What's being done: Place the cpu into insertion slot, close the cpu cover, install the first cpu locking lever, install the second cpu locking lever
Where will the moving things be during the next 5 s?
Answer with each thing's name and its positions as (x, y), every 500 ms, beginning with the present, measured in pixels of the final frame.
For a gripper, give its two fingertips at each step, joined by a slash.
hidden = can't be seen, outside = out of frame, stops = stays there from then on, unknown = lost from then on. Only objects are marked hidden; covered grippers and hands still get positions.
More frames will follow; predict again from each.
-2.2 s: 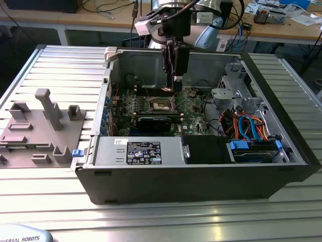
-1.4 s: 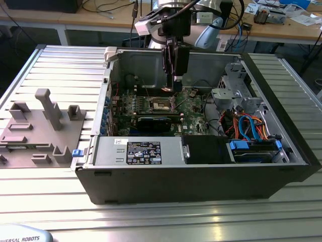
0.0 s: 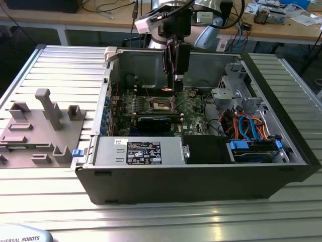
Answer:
gripper: (177, 90)/(172, 89) (177, 90)/(172, 89) (177, 90)/(172, 89) (177, 91)/(172, 90) (177, 91)/(172, 90) (176, 91)/(171, 89) (174, 91)/(170, 86) (173, 90)/(169, 84) (172, 88)/(168, 81) (171, 86)/(168, 77) (171, 84)/(168, 74)

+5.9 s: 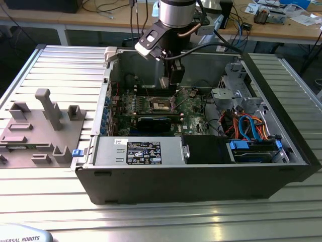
square CPU chip: (165, 83) (165, 84) (165, 86) (165, 87) (165, 88) (165, 88) (165, 89) stops
gripper: (171, 88)/(168, 78) (171, 89)/(168, 79) (171, 90)/(168, 80) (171, 92)/(168, 81) (171, 93)/(168, 82) (171, 94)/(168, 83) (171, 94)/(168, 84) (171, 95)/(168, 84) stops

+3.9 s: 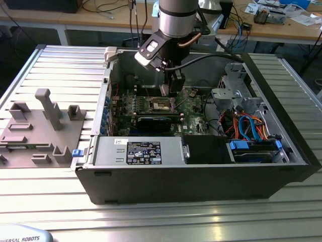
square CPU chip: (165, 90) (165, 91) (165, 91) (165, 92) (165, 92) (165, 93) (165, 93) (165, 94) (165, 96) stops
gripper: (171, 95)/(168, 85) (171, 96)/(168, 86) (171, 97)/(168, 86) (171, 97)/(168, 87) (171, 98)/(168, 87) (171, 98)/(168, 87) (171, 98)/(168, 88) (171, 99)/(168, 89) (171, 100)/(168, 89) (171, 103)/(167, 92) (171, 103)/(167, 92)

